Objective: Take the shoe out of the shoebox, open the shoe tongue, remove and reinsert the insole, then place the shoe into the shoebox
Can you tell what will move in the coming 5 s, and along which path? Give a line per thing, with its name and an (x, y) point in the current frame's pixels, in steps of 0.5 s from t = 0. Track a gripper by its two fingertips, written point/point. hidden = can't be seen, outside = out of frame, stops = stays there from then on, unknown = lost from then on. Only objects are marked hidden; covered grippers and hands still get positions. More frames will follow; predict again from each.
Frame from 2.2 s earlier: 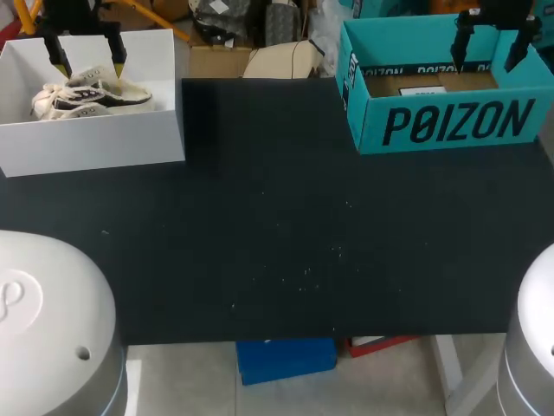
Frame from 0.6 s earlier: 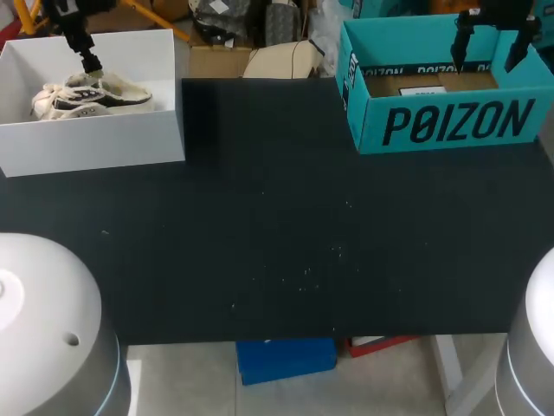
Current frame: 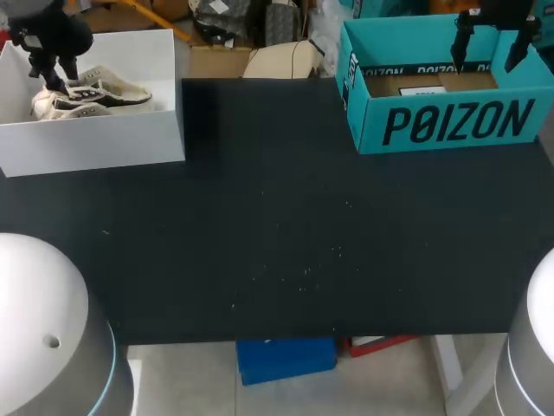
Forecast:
black and white canvas shoe: (91, 124) (91, 124) (91, 124) (90, 120) (92, 101) (120, 76) (185, 91) (258, 142) (278, 182) (261, 205) (261, 206)
robot's left gripper: (73, 78)/(67, 93) (89, 92)/(84, 105) (98, 114)/(95, 123) (105, 127)/(105, 128) (97, 98)/(97, 99) (116, 57)/(115, 58) (202, 71)/(201, 72) (279, 130)/(279, 131) (295, 175)/(295, 176) (274, 194)/(274, 195) (286, 166)/(282, 187)

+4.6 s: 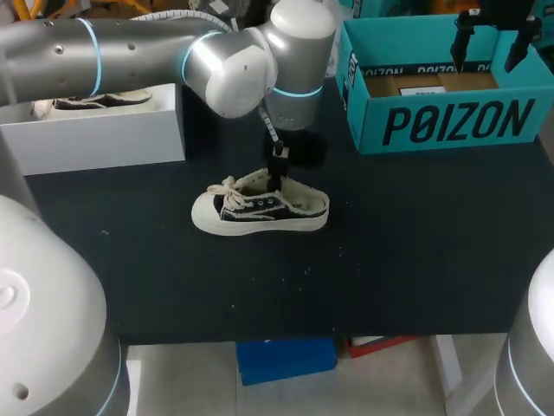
robot's left gripper: (274, 193)/(274, 197) (284, 159)/(279, 184) (247, 156)/(241, 188) (214, 164)/(208, 199) stops
robot's right gripper: (459, 71)/(503, 71) (460, 71)/(503, 71) (459, 71)/(503, 71) (459, 71)/(503, 71) (459, 71)/(503, 71) (458, 75)/(501, 72) (389, 126)/(427, 108) (332, 171)/(355, 139) (332, 179)/(334, 142) (336, 186)/(331, 147) (333, 201)/(332, 166)

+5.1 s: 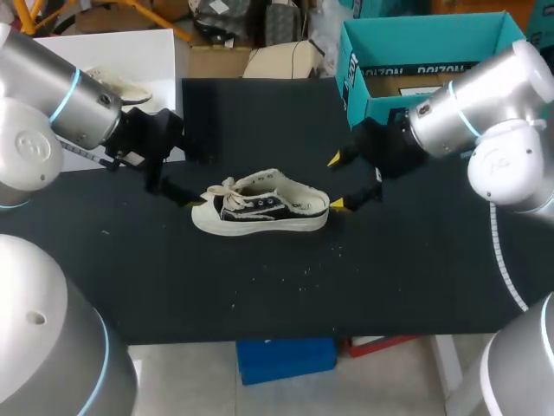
robot's left gripper: (210, 165)/(205, 201) (210, 165)/(205, 201) (210, 165)/(205, 201) (210, 165)/(205, 201) (210, 165)/(205, 201) (210, 165)/(205, 201) (222, 157)/(229, 189) (242, 154)/(251, 183) (249, 142)/(271, 162) (248, 147)/(283, 150) (253, 167)/(293, 162)
robot's right gripper: (331, 207)/(329, 172) (321, 219)/(319, 185) (316, 220)/(316, 188) (309, 225)/(311, 194) (302, 227)/(305, 196) stops

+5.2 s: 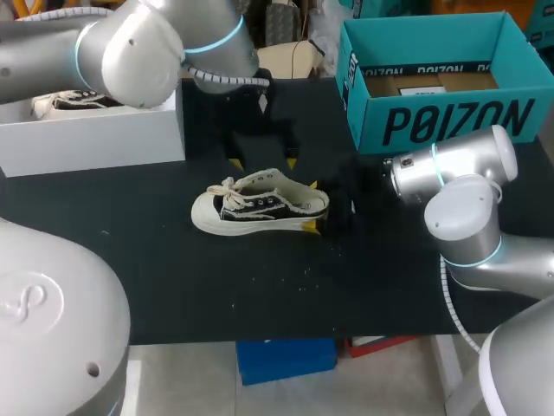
robot's left gripper: (251, 166)/(293, 165) (255, 162)/(299, 164) (248, 167)/(292, 176) (256, 182)/(296, 195) (245, 187)/(283, 200) (240, 188)/(272, 198) (256, 192)/(259, 193) (260, 181)/(261, 181) (234, 183)/(235, 183) (207, 192)/(218, 195) (175, 188)/(215, 194)

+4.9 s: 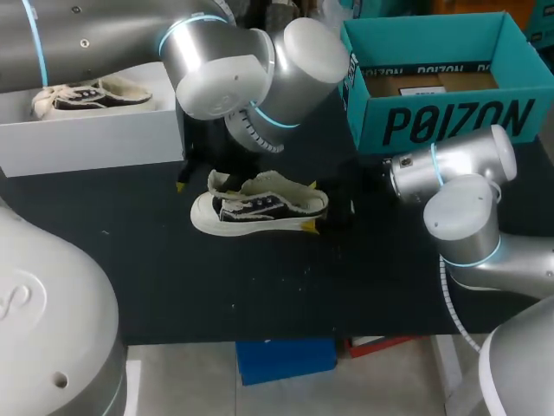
robot's left gripper: (181, 186)/(216, 192) (164, 199)/(205, 204) (164, 204)/(205, 208) (209, 175)/(239, 184) (256, 162)/(256, 163) (263, 162)/(263, 162) (268, 167)/(268, 167) (265, 172)/(265, 172) (263, 177)/(263, 177) (263, 178)/(263, 178) (266, 187)/(266, 187)

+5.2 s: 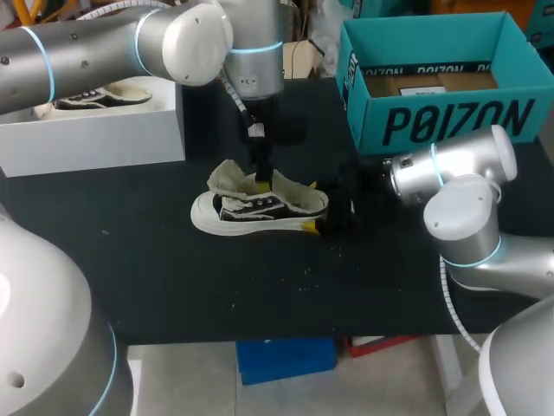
robot's left gripper: (268, 193)/(268, 193) (273, 206)/(273, 206) (277, 216)/(277, 216) (279, 222)/(279, 222) (279, 222)/(279, 222) (279, 222)/(279, 222) (280, 221)/(280, 221) (280, 222)/(279, 226) (278, 217)/(279, 225) (276, 217)/(278, 228) (270, 215)/(271, 227)

